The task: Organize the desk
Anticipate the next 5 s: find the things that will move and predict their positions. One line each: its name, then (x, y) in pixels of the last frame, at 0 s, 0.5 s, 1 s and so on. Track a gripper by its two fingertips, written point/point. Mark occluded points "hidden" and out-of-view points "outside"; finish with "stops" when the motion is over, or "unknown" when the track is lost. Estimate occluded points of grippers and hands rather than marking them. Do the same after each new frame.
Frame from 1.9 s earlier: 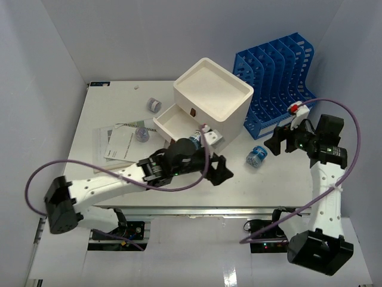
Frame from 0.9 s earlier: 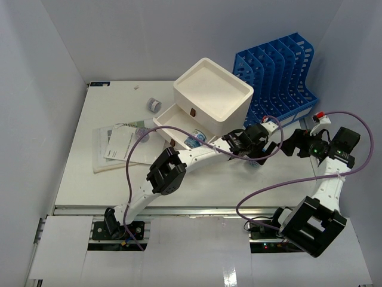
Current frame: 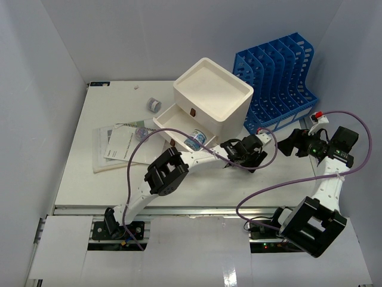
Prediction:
blue-lidded jar: (255, 157) (221, 135) (185, 112) (185, 116) (182, 125) (181, 131) (180, 131) (181, 131) (187, 126) hidden hidden
white drawer with brown handle: (185, 133) (185, 133) (185, 133) (185, 133) (185, 133) (185, 133) (185, 133) (185, 133) (190, 130) (197, 126) (199, 125)
robot's left gripper: (243, 157)/(255, 166) (230, 155)/(242, 166) (181, 120)/(195, 124) (177, 125)/(191, 128) (177, 113)/(193, 118) (154, 118)/(158, 118) (162, 147)/(163, 147) (167, 143)/(168, 142) (180, 133)/(180, 133) (192, 122)/(193, 121) (190, 126)/(196, 123)
robot's right gripper: (276, 144)/(290, 142) (275, 145)/(289, 143) (275, 145)/(289, 144) (274, 146)/(288, 145) (274, 146)/(288, 145) (263, 151)/(275, 144) (217, 138)/(225, 117) (195, 118)/(208, 103) (201, 110)/(204, 107) stops

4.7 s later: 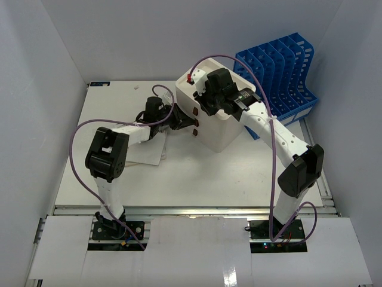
white drawer with brown handle: (198, 133) (198, 133) (198, 133) (198, 133) (197, 134) (196, 135) (194, 136) (192, 138) (190, 138) stops
robot's left gripper: (194, 122)/(195, 121) (188, 129)/(196, 127) (189, 132)/(196, 137) (192, 131)/(199, 135) (191, 131)/(196, 134) (193, 134)/(194, 135) (185, 141)/(186, 141) (181, 145)/(181, 145) (174, 146)/(175, 146) (165, 126)/(179, 128) (151, 124)/(166, 117)
robot's right gripper: (201, 109)/(204, 107) (202, 109)/(205, 106) (200, 111)/(204, 106) (200, 110)/(203, 107) (199, 110)/(202, 107) (200, 110)/(202, 107) (200, 110)/(203, 107) (201, 110)/(204, 107) (201, 110)/(204, 106) (198, 116)/(210, 101) (212, 128)/(220, 108)

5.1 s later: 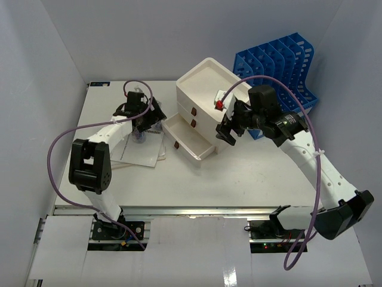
clear paper clip tub: (158, 124) (158, 124) (156, 124) (155, 118) hidden (191, 139) (195, 144) stops
robot's left gripper: (151, 126)/(165, 117) (148, 125)/(161, 113) (151, 127)/(160, 119) (148, 120)/(159, 114) (175, 121)/(185, 123) (193, 134)/(198, 144) (199, 132)/(206, 144) (192, 119)/(204, 132) (125, 135)/(139, 124) (126, 143)/(140, 132) (131, 137)/(145, 128)
robot's right gripper: (216, 135)/(224, 115) (228, 145)/(237, 127) (233, 151)/(241, 132) (236, 153)/(243, 135) stops

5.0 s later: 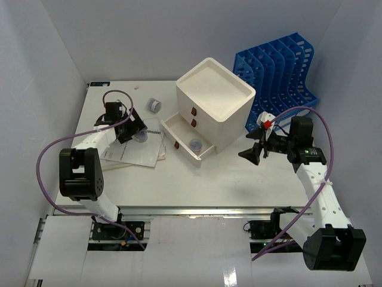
clear paper clip tub: (140, 135) (144, 134) (153, 130) (168, 128) (183, 125) (185, 129) (185, 134) stops
robot's left gripper: (131, 137)/(145, 128) (135, 138)/(148, 132) (148, 132)/(159, 127) (180, 121)/(191, 117) (181, 126)/(192, 123) (179, 127)/(191, 125) (178, 127)/(192, 125) (148, 115)/(162, 106) (144, 111)/(154, 98) (149, 110)/(156, 99) (144, 109)/(153, 101)

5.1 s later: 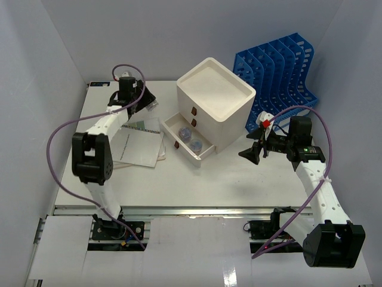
white drawer with brown handle: (197, 126) (197, 126) (197, 126) (197, 126) (199, 124) (201, 122) stops
white drawer with brown handle: (189, 139) (189, 139) (189, 139) (189, 139) (193, 136) (198, 133) (203, 130) stops
clear tub with white label: (151, 103) (168, 112) (175, 124) (181, 122) hidden hidden hidden hidden hidden hidden hidden
robot's left gripper: (145, 104)/(154, 97) (162, 111)/(173, 107) (167, 121)/(180, 114) (160, 110)/(175, 104) (119, 131)/(138, 130) (116, 148)/(135, 148) (116, 149)/(136, 149) (124, 149)/(143, 150) (143, 162)/(157, 154) (143, 170)/(149, 158) (141, 166)/(143, 161)
robot's right gripper: (238, 152)/(246, 136) (238, 152)/(246, 136) (238, 152)/(246, 136) (236, 156)/(242, 138) (180, 170)/(180, 169) (179, 154)/(180, 153) (202, 140)/(205, 135) (189, 152)/(189, 133) (206, 165)/(206, 146) (208, 167)/(208, 147) (209, 166)/(209, 146)

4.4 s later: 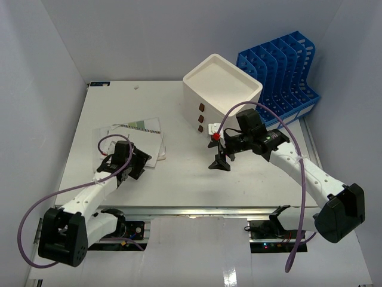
white spiral notebook: (135, 145) (138, 145) (141, 145) (156, 148) (160, 149) (161, 150) (162, 154) (160, 153) (165, 154) (168, 157) (171, 158)
robot's left gripper: (143, 169)/(150, 157) (141, 167)/(143, 161) (145, 164)/(146, 163) (155, 165)/(155, 165) (158, 165)/(158, 165) (157, 168)/(159, 161) (153, 167)/(159, 155) (156, 150)/(156, 150) (166, 155)/(166, 155) (167, 160)/(167, 161) (168, 159)/(168, 161)
robot's right gripper: (208, 167)/(207, 147) (209, 166)/(209, 146) (207, 170)/(205, 150) (178, 181)/(174, 161) (167, 177)/(169, 158) (168, 168)/(168, 167) (169, 166)/(169, 165) (177, 185)/(173, 164) (186, 144)/(189, 123) (186, 147)/(187, 125) (183, 149)/(182, 140)

